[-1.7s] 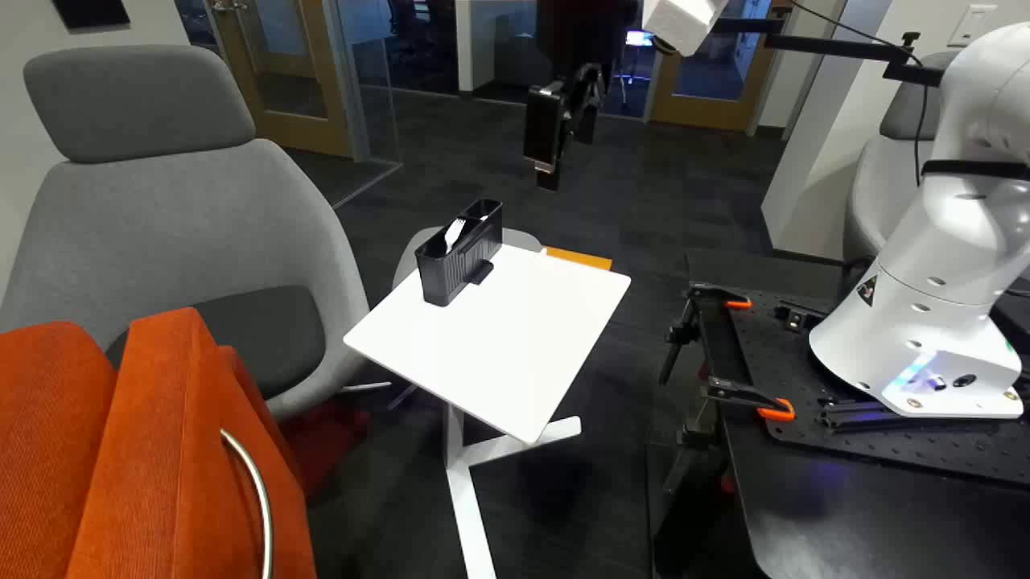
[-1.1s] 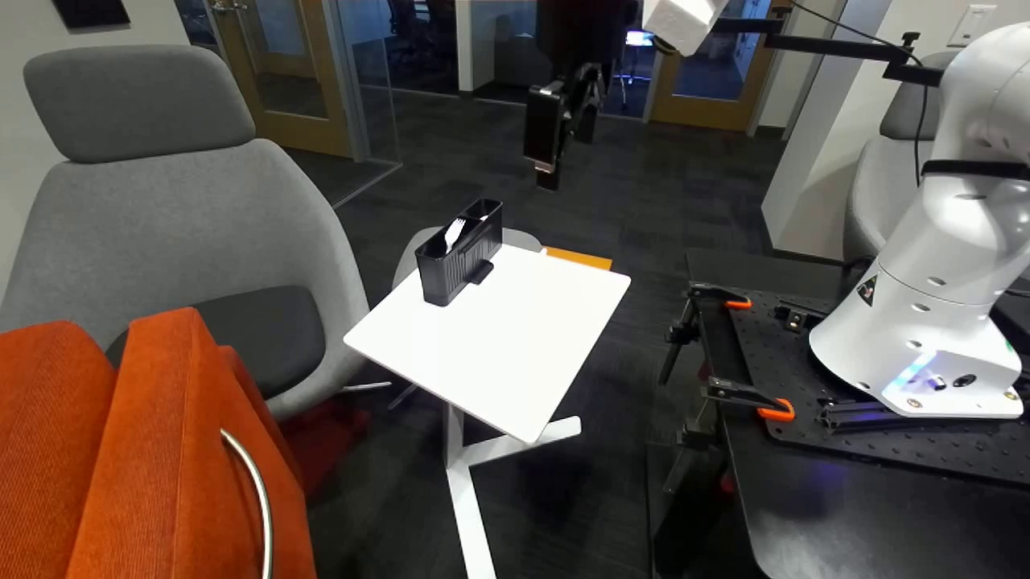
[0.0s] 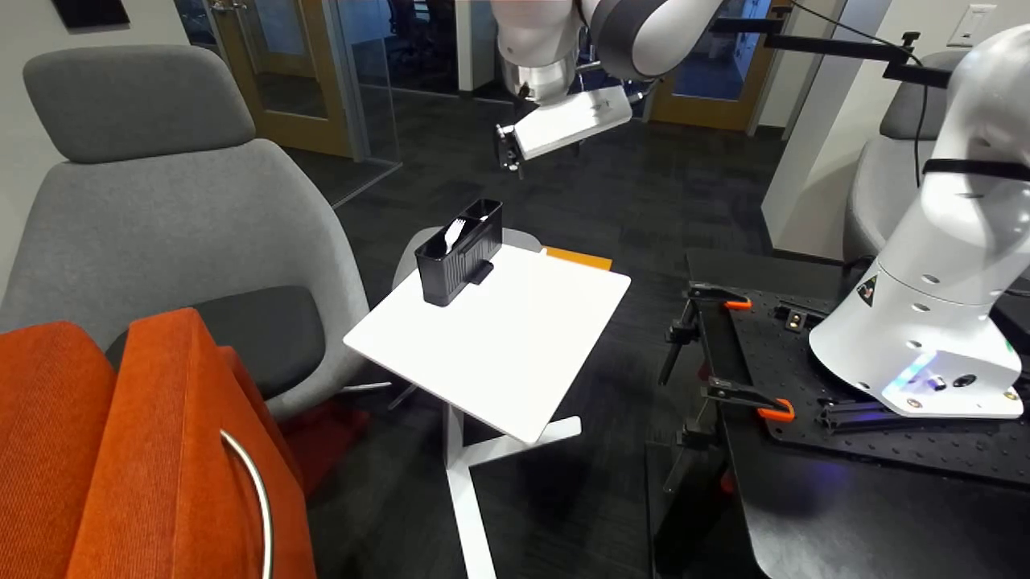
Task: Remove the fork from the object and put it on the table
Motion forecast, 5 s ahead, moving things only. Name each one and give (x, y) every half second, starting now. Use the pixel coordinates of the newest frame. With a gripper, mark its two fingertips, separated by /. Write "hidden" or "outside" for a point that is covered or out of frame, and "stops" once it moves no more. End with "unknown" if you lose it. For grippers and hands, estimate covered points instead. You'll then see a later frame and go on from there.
gripper: (570, 154)/(520, 173) (562, 170)/(511, 182) (534, 187)/(483, 185) (494, 206)/(448, 191) (491, 214)/(447, 199) (482, 212)/(448, 201) (471, 222)/(450, 216) (465, 229)/(446, 224) (453, 232)/(439, 229) (449, 240)/(436, 237) (450, 245)/(438, 243)

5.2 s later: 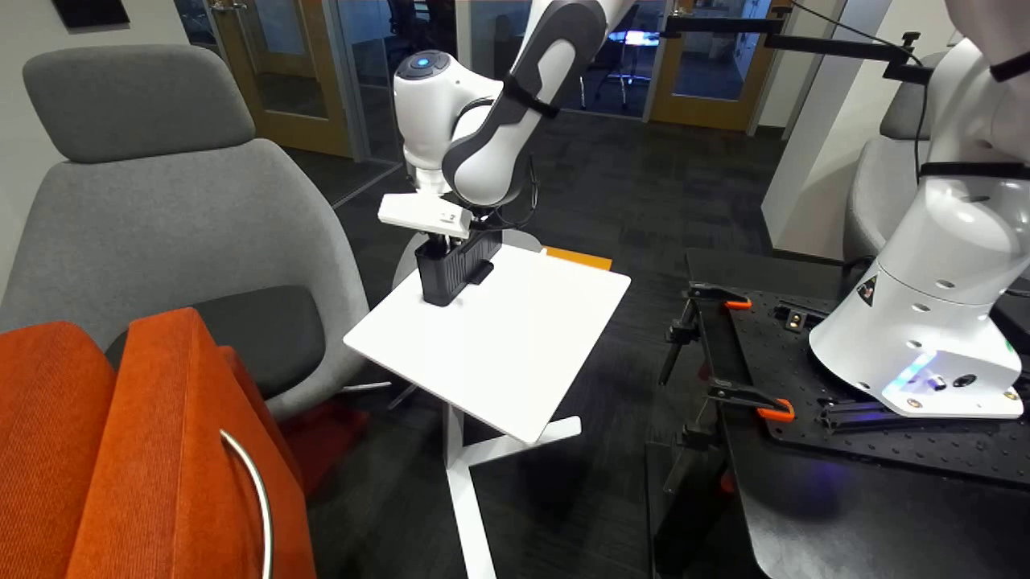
white plastic fork: (446, 249) (442, 251) (435, 254) (421, 236) (413, 197) (436, 214) (464, 239) (496, 256) (519, 284) (513, 290) (509, 296)
gripper: (453, 248)/(439, 246) (450, 248)/(437, 246) (441, 246)/(437, 246) (428, 220)/(423, 219) (421, 172)/(416, 171) (431, 175)/(425, 173) (475, 216)/(470, 213) (517, 245)/(513, 241) (543, 271)/(540, 267) (533, 276)/(530, 273) (527, 280)/(523, 274)

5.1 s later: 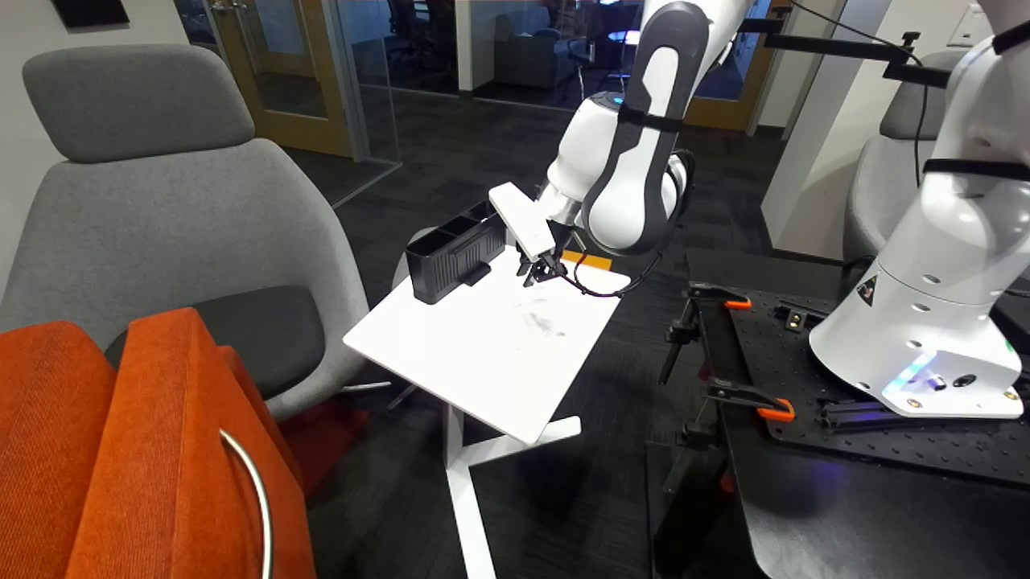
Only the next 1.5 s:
gripper: (527, 282)/(522, 274) (532, 289)/(511, 261) (534, 252)/(503, 218) (537, 200)/(497, 170)

